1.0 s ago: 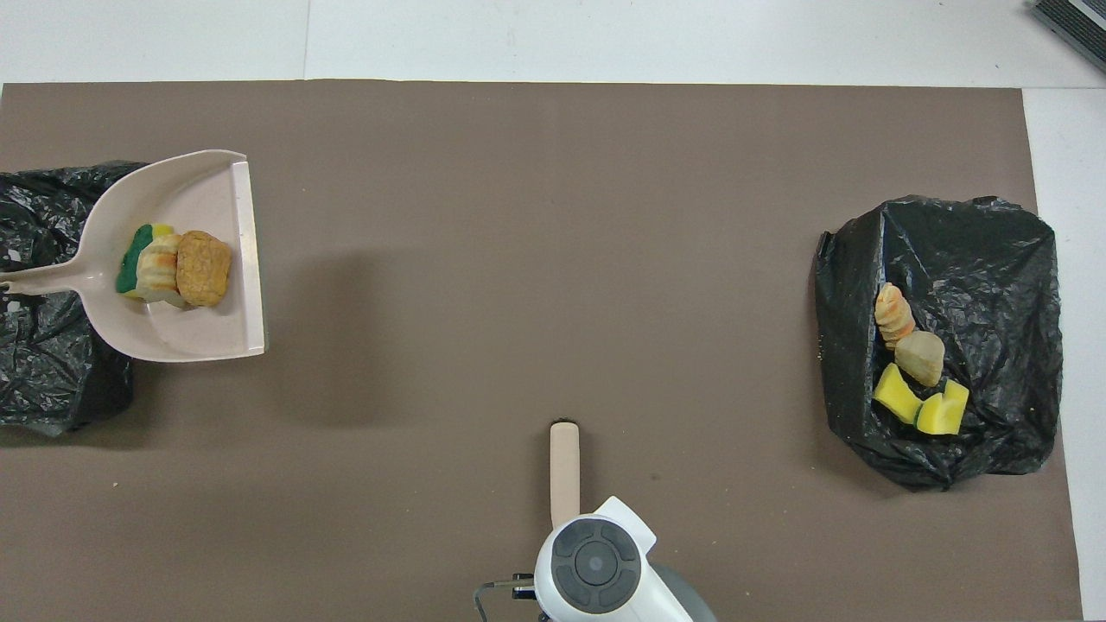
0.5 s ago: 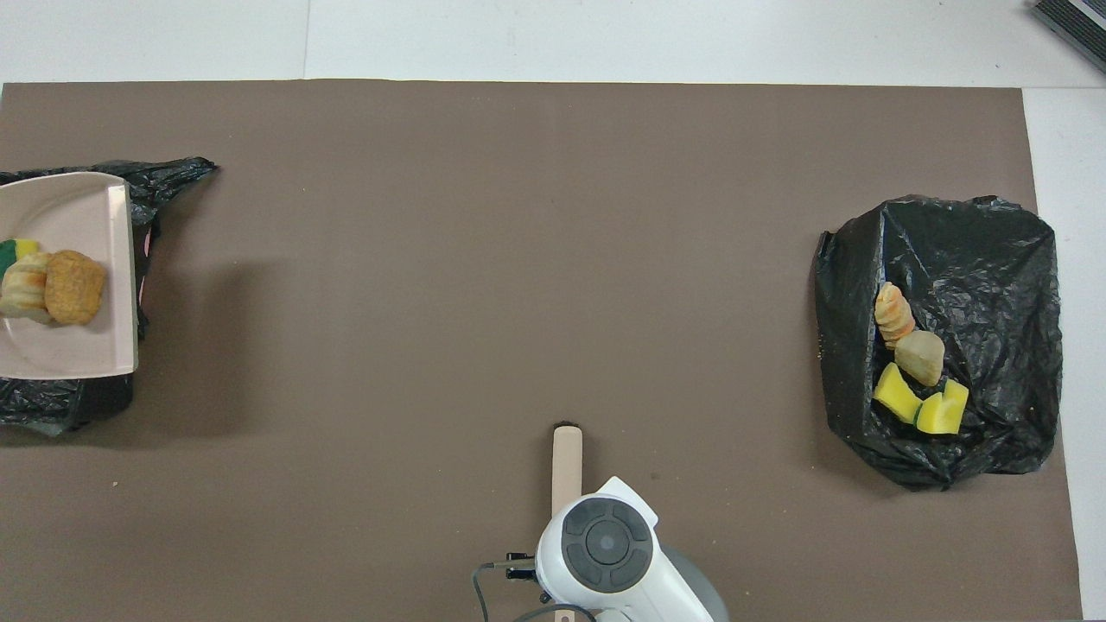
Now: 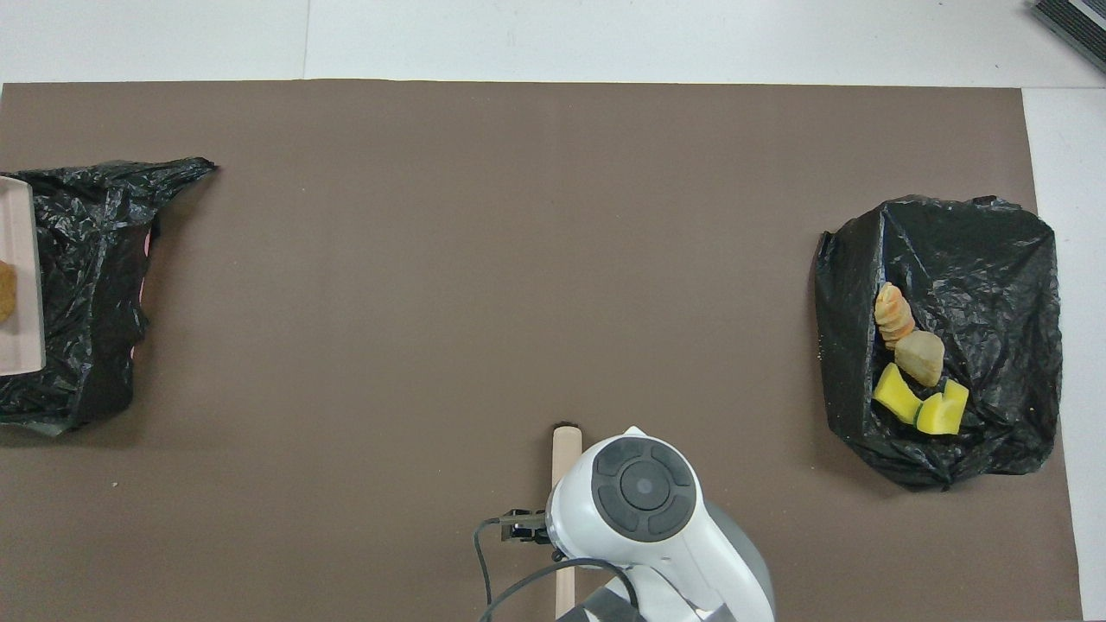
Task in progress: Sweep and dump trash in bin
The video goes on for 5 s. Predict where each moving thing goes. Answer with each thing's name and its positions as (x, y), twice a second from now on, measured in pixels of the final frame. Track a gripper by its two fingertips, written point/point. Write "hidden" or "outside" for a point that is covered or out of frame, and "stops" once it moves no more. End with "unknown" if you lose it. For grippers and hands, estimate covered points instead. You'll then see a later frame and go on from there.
beige dustpan: hidden hidden hidden hidden hidden hidden (14, 271) (72, 267) (171, 249) (299, 236) (432, 246)
brown nugget: (0, 292) (50, 304) (71, 309) (71, 309) (71, 309) (71, 309) hidden (71, 309) (71, 309) hidden hidden
pale striped bread piece: hidden (24, 323) (10, 325) (0, 325) (0, 326) (0, 327) hidden (0, 327) hidden hidden hidden
robot's left gripper: outside outside outside outside outside outside outside outside (63, 325)/(46, 305) (244, 330)/(221, 319) (403, 351)/(378, 346)
robot's right gripper: (601, 533)/(528, 532) (635, 489)/(556, 484) (809, 386)/(723, 382) (968, 326)/(879, 333) (1075, 323)/(981, 325) (1085, 313)/(987, 318) (1086, 312)/(989, 316) (1097, 316)/(997, 321) stops

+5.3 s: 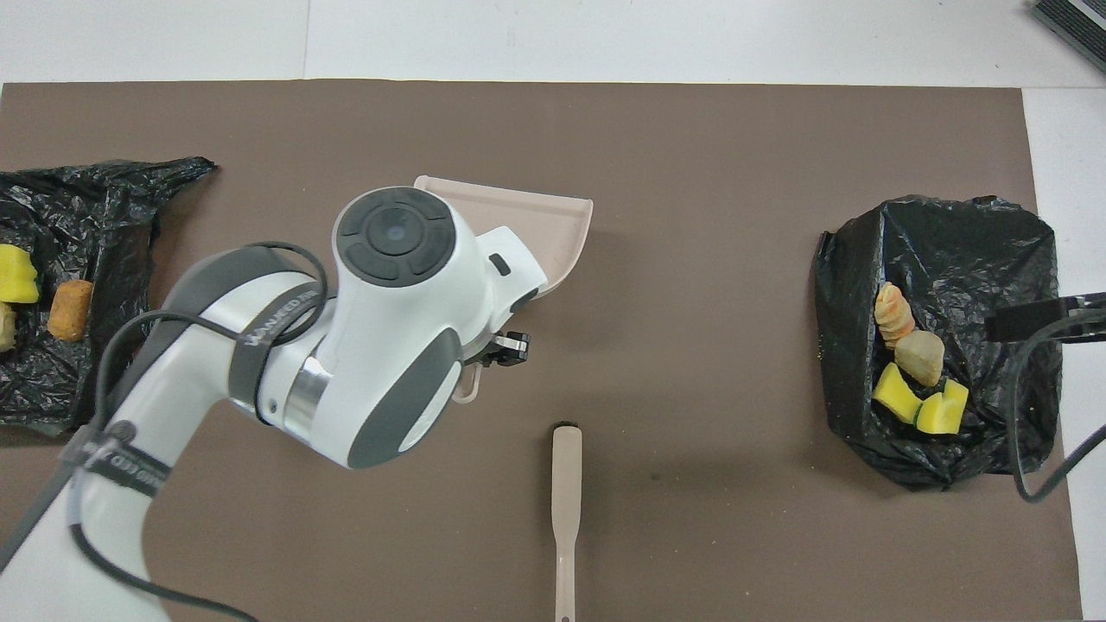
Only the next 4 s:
beige dustpan: (498, 256) (545, 282) (569, 288) stops
robot's left gripper: (482, 355)/(457, 351) (552, 362)/(530, 361) (586, 347)/(535, 347) (485, 256)/(415, 265) (333, 223)/(258, 228) (178, 236)/(97, 233) (161, 260)/(73, 255) (166, 286)/(73, 274) (159, 302)/(65, 291)

